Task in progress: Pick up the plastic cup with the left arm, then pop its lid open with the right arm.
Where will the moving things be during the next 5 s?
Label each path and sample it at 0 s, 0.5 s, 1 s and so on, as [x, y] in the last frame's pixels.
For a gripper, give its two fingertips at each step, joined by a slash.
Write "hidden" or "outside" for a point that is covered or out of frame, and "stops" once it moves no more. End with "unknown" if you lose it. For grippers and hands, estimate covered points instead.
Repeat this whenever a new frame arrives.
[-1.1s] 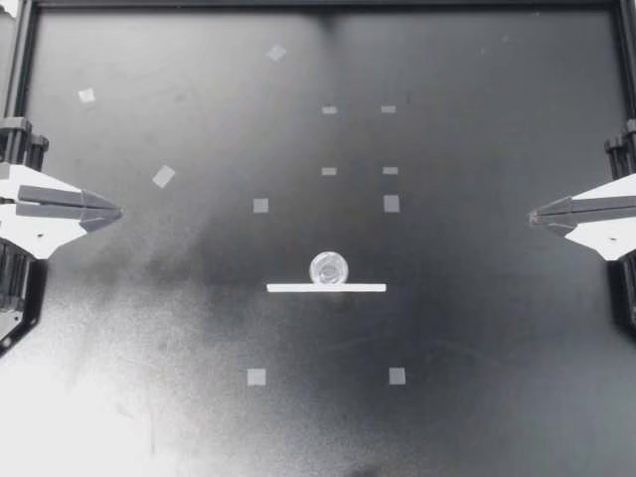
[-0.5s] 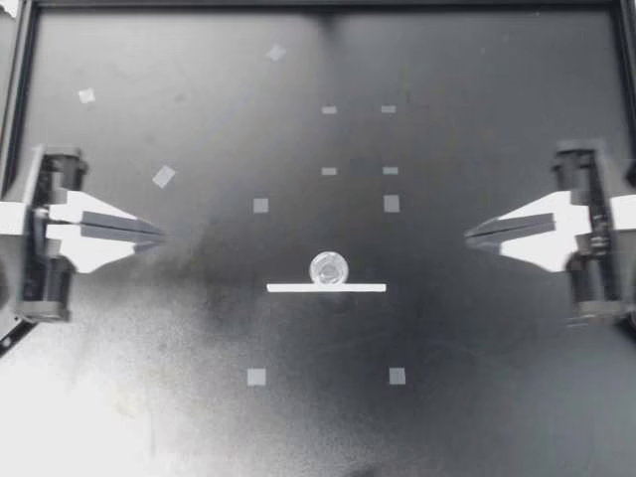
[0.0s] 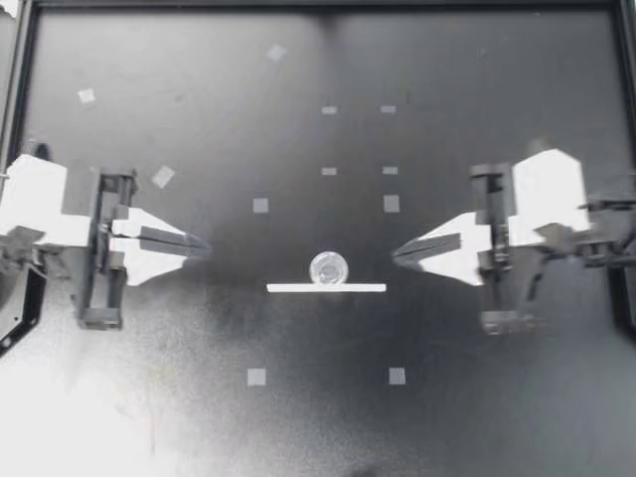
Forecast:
left gripper: [211, 247]/[210, 253] [234, 259]/[234, 270] [270, 257]/[270, 293] [291, 265]/[292, 299] [304, 262]/[304, 297] [309, 258]/[311, 296] [313, 254]/[318, 295] [322, 254]/[327, 295] [325, 255]/[332, 294] [325, 252]/[332, 289] [323, 243]/[326, 279]
right gripper: [392, 254]/[393, 260] [352, 265]/[353, 270] [340, 274]/[342, 279] [336, 276]/[338, 281] [334, 265]/[336, 270] [335, 266]/[337, 271] [336, 267]/[338, 272] [333, 267]/[335, 272] [335, 269]/[337, 273] [340, 270]/[342, 273] [347, 270]/[348, 267]

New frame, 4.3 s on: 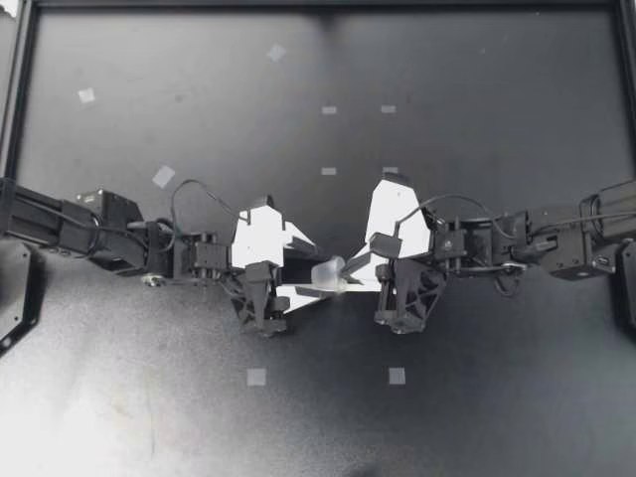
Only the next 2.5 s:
clear plastic cup with lid: [329, 275] [326, 265] [322, 254] [319, 243] [315, 244] [311, 244]
left gripper: [326, 255]/[334, 293] [324, 246]/[329, 283] [322, 238]/[323, 273] [320, 229]/[318, 262] stops
right gripper: [338, 270]/[340, 275] [344, 270]/[346, 270] [351, 270]/[352, 264] [358, 270]/[358, 258] [362, 239]/[380, 248] [366, 214]/[399, 240]

